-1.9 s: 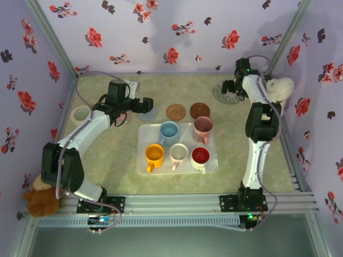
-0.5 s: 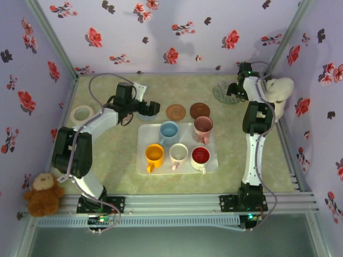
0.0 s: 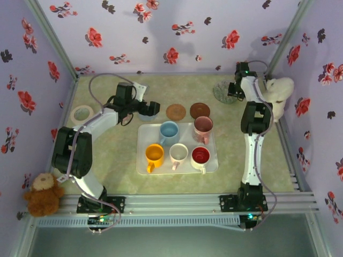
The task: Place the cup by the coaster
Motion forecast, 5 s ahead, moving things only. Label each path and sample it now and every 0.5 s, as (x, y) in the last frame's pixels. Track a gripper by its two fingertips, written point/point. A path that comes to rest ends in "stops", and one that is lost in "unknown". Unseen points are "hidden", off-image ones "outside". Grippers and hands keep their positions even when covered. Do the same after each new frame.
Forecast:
grey-green woven coaster: (227, 92) (226, 95) (225, 99) (224, 103) (224, 108) stops
robot's left gripper: (145, 102)/(159, 106) (145, 102)/(159, 106) (147, 102)/(161, 106) (148, 103)/(162, 107) (148, 102)/(162, 107) (148, 102)/(163, 107) (148, 102)/(163, 106) (145, 102)/(160, 107) (134, 103)/(151, 107) (128, 124)/(146, 125) (127, 142)/(146, 143)
robot's right gripper: (231, 96)/(237, 97) (231, 97)/(232, 97) (228, 103)/(229, 103) (228, 111)/(229, 112) (228, 114)/(231, 114) (227, 115)/(235, 117) (229, 114)/(240, 116) (226, 113)/(244, 117) (230, 108)/(248, 115) (231, 111)/(249, 118) (226, 113)/(243, 120)

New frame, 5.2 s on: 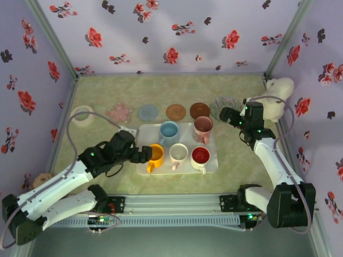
yellow mug: (154, 156) (154, 156) (154, 156) (154, 156) (154, 156) (154, 156) (154, 155) (154, 155) (149, 148) (137, 133) (128, 118)
robot's left gripper: (130, 147)/(149, 150) (142, 154)/(160, 162) (141, 160)/(158, 167) (143, 163)/(158, 169) (145, 165)/(157, 170) (149, 165)/(158, 169) (149, 165)/(156, 168) (152, 165)/(155, 166) (147, 162)/(149, 163) (136, 146)/(139, 146) (126, 131)/(129, 131)
robot's right gripper: (225, 112)/(242, 118) (227, 111)/(244, 118) (228, 112)/(245, 119) (228, 112)/(245, 119) (228, 112)/(245, 119) (228, 112)/(245, 119) (227, 113)/(245, 120) (227, 114)/(245, 121) (227, 114)/(244, 120) (225, 108)/(242, 114) (216, 101)/(232, 105)

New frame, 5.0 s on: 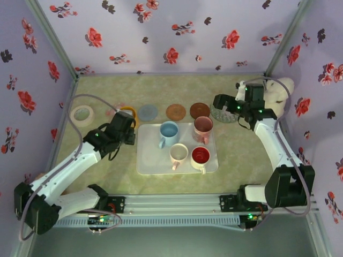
yellow mug: (128, 118) (124, 112) (121, 109) (119, 108) (118, 108) stops
robot's left gripper: (126, 131)/(129, 131) (124, 123)/(127, 123) (118, 120)/(121, 120) (118, 116)/(121, 117) (115, 115)/(118, 115) (117, 114)/(120, 114) (116, 115)/(119, 115) (115, 116)/(118, 116) (114, 116)/(118, 116) (110, 115)/(121, 116) (101, 112)/(120, 113)
robot's right gripper: (216, 100)/(232, 105) (200, 96)/(216, 98) (191, 97)/(206, 98) (187, 98)/(202, 99) (187, 101)/(203, 101) (188, 102)/(204, 102) (187, 103)/(203, 103) (187, 104)/(203, 103) (188, 104)/(204, 103) stops

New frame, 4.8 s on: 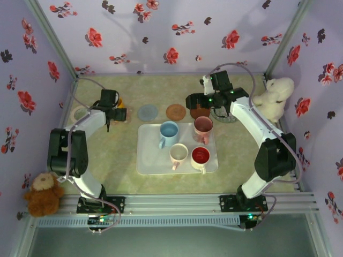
blue mug: (169, 134) (169, 134) (169, 134) (169, 134) (169, 134) (169, 134) (169, 134) (169, 134) (169, 134) (168, 131) (165, 121)
robot's left gripper: (105, 112)/(121, 113) (94, 107)/(114, 107) (107, 107)/(128, 110) (133, 123)/(151, 132) (147, 138)/(162, 146) (153, 143)/(166, 150) (157, 143)/(166, 148) (160, 143)/(168, 147) (161, 142)/(166, 145) (162, 140)/(165, 142) (160, 140)/(162, 141)
robot's right gripper: (188, 104)/(205, 103) (192, 103)/(210, 102) (200, 104)/(218, 104) (203, 108)/(219, 110) (203, 112)/(219, 114) stops

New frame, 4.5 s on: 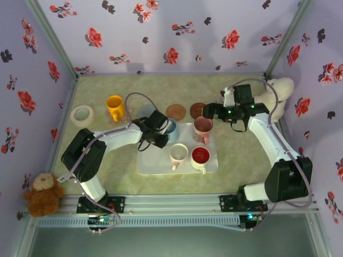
blue mug: (168, 131) (165, 121) (163, 111) (155, 103) (146, 104) (144, 106) stops
robot's left gripper: (162, 140)/(165, 142) (159, 140)/(162, 141) (159, 123)/(162, 124) (146, 112)/(150, 113) (142, 116)/(145, 117) (139, 114)/(142, 115) (141, 114)/(144, 115) (141, 116)/(144, 117) (140, 115)/(145, 116) (138, 114)/(148, 116) (134, 105)/(149, 109)
robot's right gripper: (204, 113)/(220, 116) (204, 113)/(220, 116) (204, 106)/(220, 109) (199, 100)/(215, 102) (198, 100)/(213, 102) (196, 100)/(213, 102) (196, 101)/(212, 103) stops

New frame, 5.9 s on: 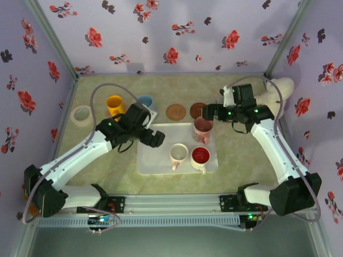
white mug with pink handle: (178, 155) (178, 155) (178, 155) (178, 155) (179, 155) (180, 154) (182, 152) (178, 149) (177, 128) (175, 113) (173, 103)
robot's left gripper: (143, 128)/(161, 137) (159, 153)/(173, 166) (167, 160)/(180, 173) (167, 162)/(178, 172) (170, 160)/(178, 166) (171, 160)/(177, 165) (175, 160)/(179, 162) (174, 158)/(176, 160) (172, 139)/(175, 140) (169, 119)/(171, 120) (169, 113)/(172, 114)
robot's right gripper: (205, 113)/(222, 113) (210, 113)/(228, 116) (211, 114)/(229, 117) (213, 113)/(231, 117) (213, 113)/(231, 117) (212, 114)/(230, 117) (213, 114)/(231, 117) (211, 114)/(229, 115) (207, 108)/(223, 106) (201, 107)/(215, 103) (197, 104)/(210, 100)

